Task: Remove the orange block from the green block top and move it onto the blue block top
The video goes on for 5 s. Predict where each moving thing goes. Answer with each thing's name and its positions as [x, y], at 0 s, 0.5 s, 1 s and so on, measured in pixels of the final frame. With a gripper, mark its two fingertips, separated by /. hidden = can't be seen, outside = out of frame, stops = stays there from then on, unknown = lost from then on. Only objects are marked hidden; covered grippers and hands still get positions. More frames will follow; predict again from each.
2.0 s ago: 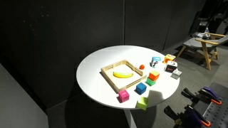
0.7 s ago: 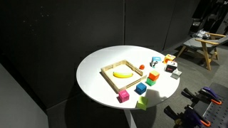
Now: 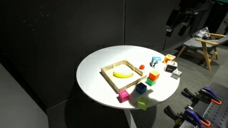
gripper: [181, 36]/[169, 37] [172, 42]/[160, 44] [172, 46]/[161, 48] [172, 47]/[163, 51] [172, 47]/[163, 51] [166, 52]/[157, 56] [163, 58]/[155, 62] [166, 64]/[157, 68] [164, 67]/[156, 72] [160, 68]/[151, 72] [158, 68]/[150, 72]

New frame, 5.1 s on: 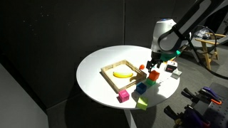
orange block: [154, 76] [154, 76] [154, 76] [154, 76] [154, 76] [154, 75] [153, 71] [151, 71] [148, 72] [147, 76] [145, 80]
gripper: [158, 68]/[150, 72] [158, 69]/[150, 74] [158, 70]/[151, 75] [158, 71]/[151, 76] [156, 73]/[152, 76] [156, 73]/[151, 75] [156, 68]/[151, 71] [153, 67]/[148, 70] [150, 69]/[146, 73] [149, 72]/[146, 76] [147, 76]/[143, 80]

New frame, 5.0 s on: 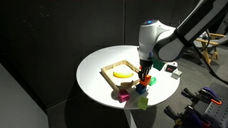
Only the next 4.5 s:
gripper: [147, 76]/[143, 80] [145, 78]/[141, 82] [144, 78]/[141, 82] [146, 76]/[140, 83] [148, 74]/[141, 81] [150, 73]/[141, 79] [158, 67]/[147, 72] [165, 60]/[154, 64] [166, 54]/[156, 58] [167, 52]/[157, 57]

